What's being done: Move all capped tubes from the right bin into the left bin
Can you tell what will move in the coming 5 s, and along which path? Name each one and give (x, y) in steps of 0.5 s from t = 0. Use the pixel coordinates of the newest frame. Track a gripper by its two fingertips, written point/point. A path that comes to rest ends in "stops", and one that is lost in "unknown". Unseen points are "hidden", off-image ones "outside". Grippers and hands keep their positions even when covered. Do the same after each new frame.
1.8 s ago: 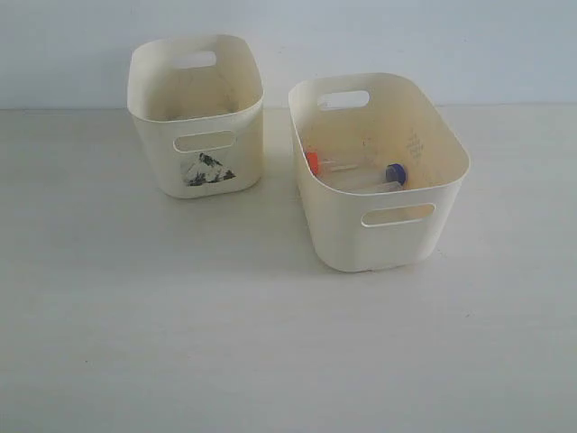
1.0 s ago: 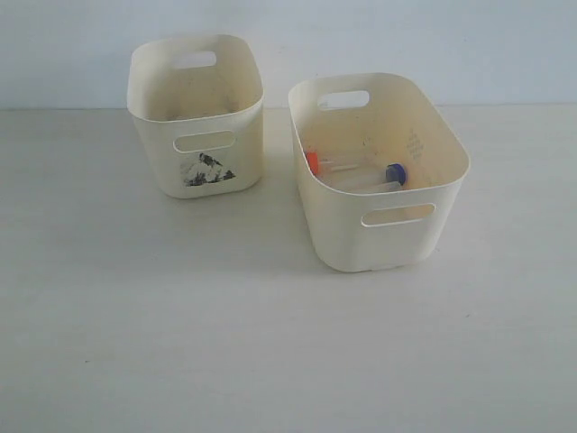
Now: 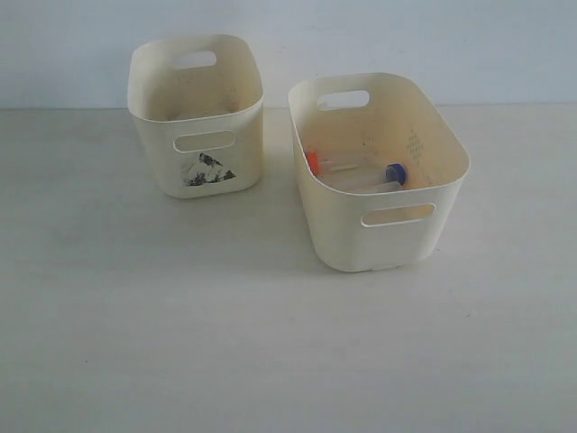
blue-capped clear tube: (369, 179) (369, 179) (369, 179) (369, 179) (369, 179) (369, 179) (371, 182) (372, 183) (374, 169) (369, 72) (280, 40)
robot's right gripper: outside outside (518, 44)/(519, 44) (356, 64)/(356, 64) (368, 131)/(368, 131) (358, 167)/(354, 138) (356, 190)/(353, 162) (357, 206)/(354, 179) (358, 194)/(356, 172) (353, 87)/(357, 60) (252, 2)/outside

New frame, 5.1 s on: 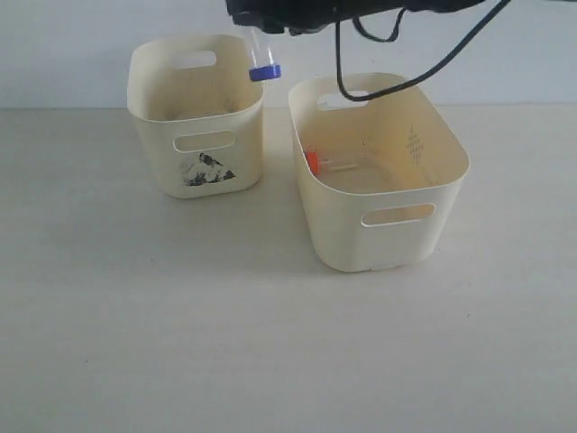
blue-capped clear tube: (258, 38) (231, 39) (227, 35) (283, 8) (258, 8) (231, 20) hidden hidden hidden hidden hidden
robot's right gripper: (233, 9)/(258, 7) (155, 19)/(181, 9) (171, 17)/(196, 4) outside outside outside outside (408, 44)/(409, 44) (375, 81)/(375, 80) (368, 113)/(368, 113) (372, 126)/(372, 126)

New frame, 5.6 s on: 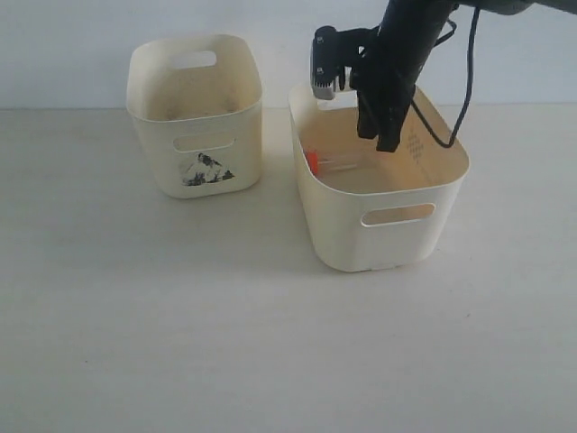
orange-capped clear tube: (342, 161) (342, 161) (342, 161) (350, 170) (354, 173) (342, 74) (274, 18) (250, 28) (227, 38) hidden (207, 142)
robot's right gripper: (364, 134)/(364, 134) (342, 165)/(342, 138) (340, 175)/(336, 140) (338, 185)/(337, 154) (342, 188)/(342, 170) (322, 85)/(330, 64) (250, 6)/outside (230, 7)/(244, 9) (210, 19)/(227, 22) (209, 20)/(226, 23) outside

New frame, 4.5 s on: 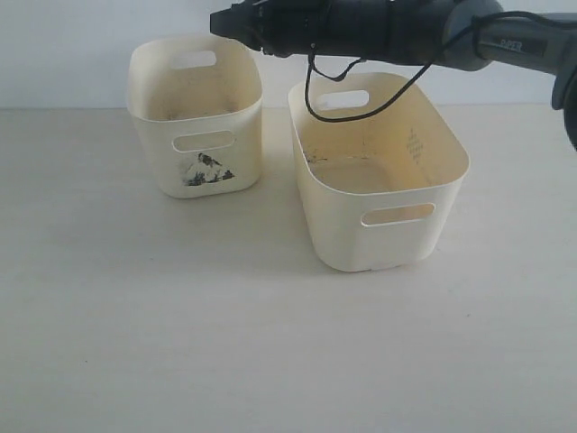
orange-capped clear tube: hidden (207, 142) (207, 142) (207, 142) (207, 142) (207, 142) (207, 142) (207, 142) (200, 141) stops
plain cream bin: (377, 171) (377, 171) (377, 171) (377, 171) (377, 171) (377, 171) (377, 171) (377, 171) (357, 169) (349, 167) (356, 171)
cream bin with mountain sticker: (197, 117) (197, 117) (197, 117) (197, 117) (197, 117) (197, 117) (197, 117) (197, 117) (190, 117) (185, 116) (185, 116)
robot's right gripper: (209, 20)/(226, 23) outside (374, 73)/(375, 73) (357, 119)/(357, 119) (349, 126)/(349, 126) (347, 148)/(348, 148) (336, 179)/(336, 179) (314, 192)/(358, 203) (299, 220)/(343, 215) (335, 219)/(336, 219) (339, 194)/(339, 194)

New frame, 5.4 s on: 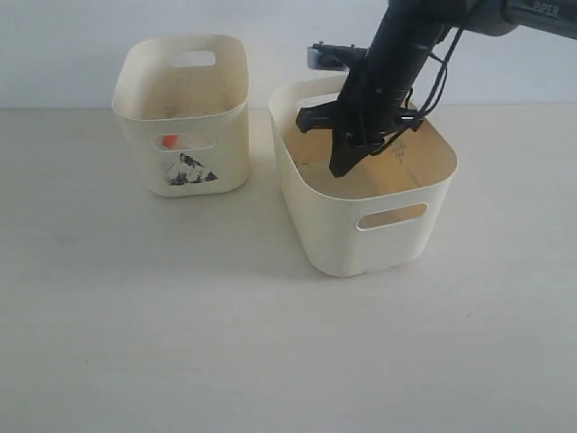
orange-capped clear tube: (196, 141) (196, 141) (196, 141) (196, 141) (196, 141) (196, 141) (196, 141) (196, 141) (195, 137) (196, 129) (199, 123)
blue-capped clear tube: hidden hidden hidden hidden hidden (349, 109) (268, 53) (221, 32) (202, 88) (197, 129) hidden
robot's right gripper: (336, 172)/(336, 172) (335, 161)/(336, 161) (307, 193)/(357, 196) (301, 226)/(357, 217) (326, 223)/(352, 218) (340, 133)/(369, 124) (258, 63)/(285, 58) (198, 40)/(223, 40) (174, 39)/(206, 40) (205, 46)/(207, 46) (339, 74)/(340, 73)

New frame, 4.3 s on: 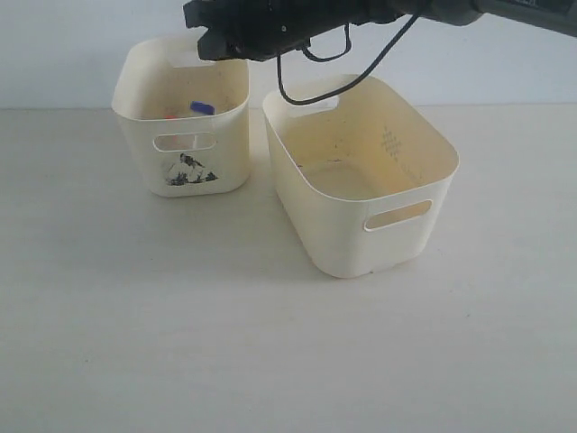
orange-capped clear tube: (195, 132) (198, 126) (201, 119) stops
robot's right gripper: (196, 47)/(206, 48) (284, 56)/(285, 55) (356, 80)/(357, 80) (350, 113)/(351, 113) (360, 124)/(360, 124) (345, 119)/(345, 119) (333, 99)/(333, 99) (343, 96)/(343, 96) (346, 94)/(346, 94) (350, 118)/(350, 118) (350, 119)/(350, 119)

